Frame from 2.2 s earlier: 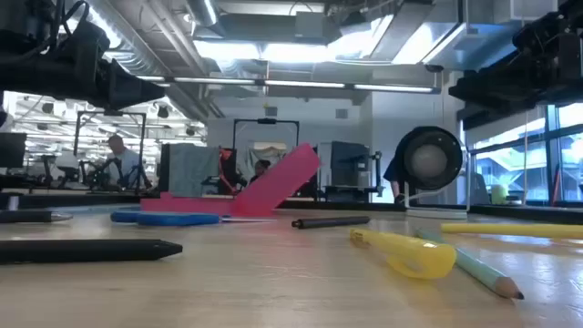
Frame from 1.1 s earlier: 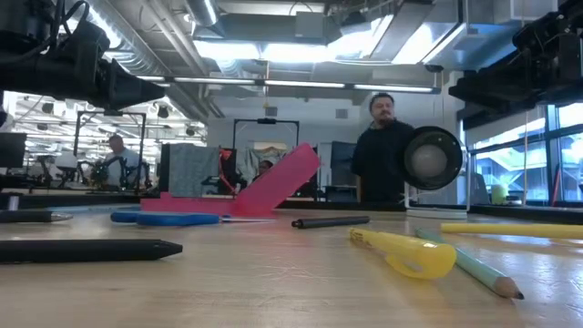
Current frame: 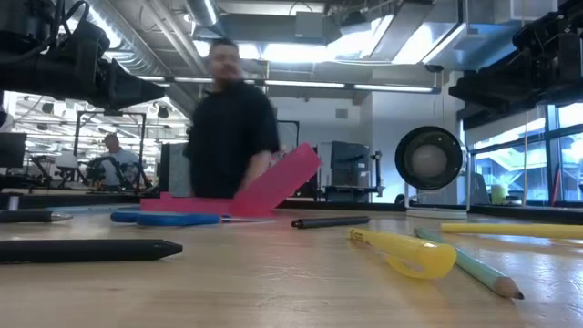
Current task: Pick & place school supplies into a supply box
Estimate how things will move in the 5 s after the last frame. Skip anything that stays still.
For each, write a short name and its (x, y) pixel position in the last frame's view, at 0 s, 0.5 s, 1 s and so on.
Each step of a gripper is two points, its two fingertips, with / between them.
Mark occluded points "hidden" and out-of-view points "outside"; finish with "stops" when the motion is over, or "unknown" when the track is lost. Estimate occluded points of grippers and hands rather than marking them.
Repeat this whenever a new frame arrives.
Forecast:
robot's left gripper: (164, 94)/(164, 92) (164, 94)/(164, 93) (164, 94)/(164, 92) (164, 94)/(164, 93) (164, 94)/(164, 93) (164, 93)/(165, 88) (165, 87)/(165, 76) (165, 84)/(165, 73) (163, 124)/(167, 119) (134, 177)/(140, 176) (114, 199)/(120, 201)
robot's right gripper: (456, 85)/(448, 93) (456, 85)/(448, 93) (456, 85)/(448, 93) (456, 82)/(448, 93) (455, 81)/(448, 89) (455, 81)/(448, 89) (455, 81)/(448, 89) (452, 85)/(447, 92) (452, 73)/(447, 81) stops

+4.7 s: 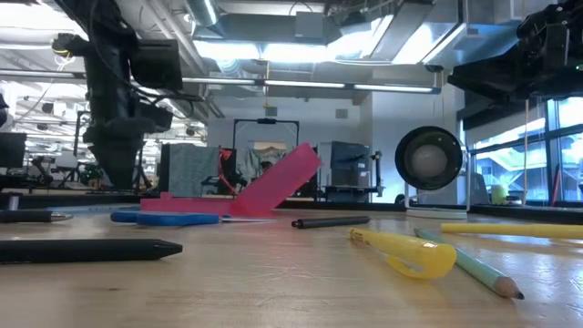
light blue pen: (104, 210) (104, 210) (104, 210) (104, 210) (76, 201) (130, 168) (221, 163) (277, 178) hidden hidden hidden
robot's left gripper: (121, 188)/(126, 189) (106, 207)/(112, 210) (103, 213)/(107, 215) (104, 214)/(104, 214) (77, 202)/(78, 202) (141, 165)/(142, 165) (257, 118)/(258, 118) (275, 176)/(276, 175) (280, 174)/(283, 172) (278, 168)/(285, 161) (241, 116)/(244, 108)

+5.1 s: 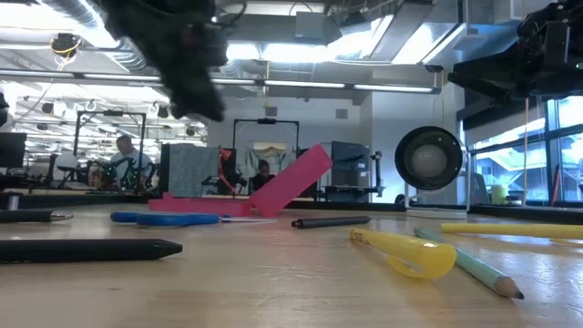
black pen with silver tip: (27, 217) (27, 217) (27, 217) (27, 217) (27, 217) (27, 217) (44, 211) (137, 184) (231, 157) hidden hidden
robot's left gripper: (218, 120)/(219, 112) (104, 151)/(100, 147) (47, 192)/(38, 193) (31, 224)/(21, 229) (35, 222)/(26, 226) (34, 223)/(26, 226) (22, 219)/(21, 220) (224, 99)/(225, 97) (258, 117)/(260, 115) (280, 159)/(281, 157) (280, 171)/(283, 169)

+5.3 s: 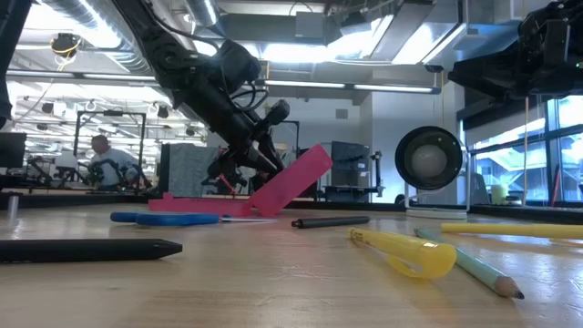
robot's left gripper: (279, 172)/(282, 169) (279, 172)/(283, 168) (285, 154)/(292, 148) (209, 154)/(216, 148) (32, 151)/(46, 151) outside outside outside outside outside outside

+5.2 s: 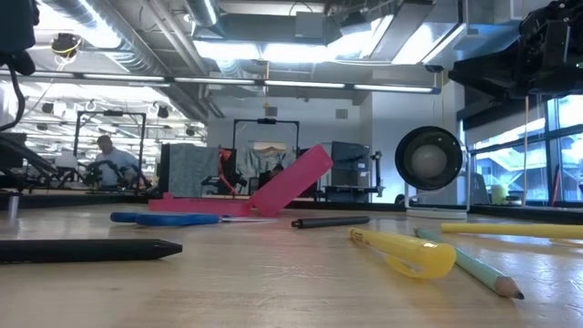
yellow pencil with eraser: hidden hidden hidden hidden (7, 220) (20, 220) (27, 220) (33, 217) (39, 215) (71, 202) (181, 157)
robot's left gripper: outside outside outside outside outside outside outside outside (8, 218)/(8, 218) (40, 208)/(40, 208) (209, 138)/(209, 138)

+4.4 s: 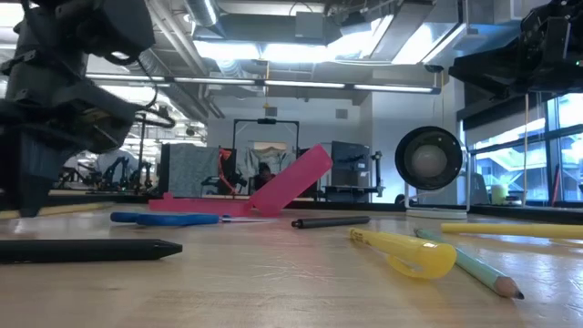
yellow pencil with eraser: (49, 211) (159, 166) (255, 135) (279, 162) hidden hidden hidden hidden hidden hidden hidden
robot's left gripper: (25, 216)/(25, 216) (168, 157)/(168, 157) (251, 125)/(251, 125) (281, 155)/(281, 155) (279, 183)/(279, 182) (278, 182)/(281, 179) (277, 157)/(282, 149) (248, 152)/(253, 147) (257, 105)/(260, 99) (257, 85)/(258, 79) (257, 85)/(258, 79)
robot's right gripper: (452, 64)/(448, 72) (452, 64)/(448, 72) (453, 62)/(448, 70) (453, 60)/(448, 68) (453, 60)/(448, 68) (453, 59)/(448, 68) (453, 59)/(448, 68) (440, 68)/(433, 77) (481, 119)/(475, 129) (551, 179)/(544, 185) (566, 227)/(556, 225)

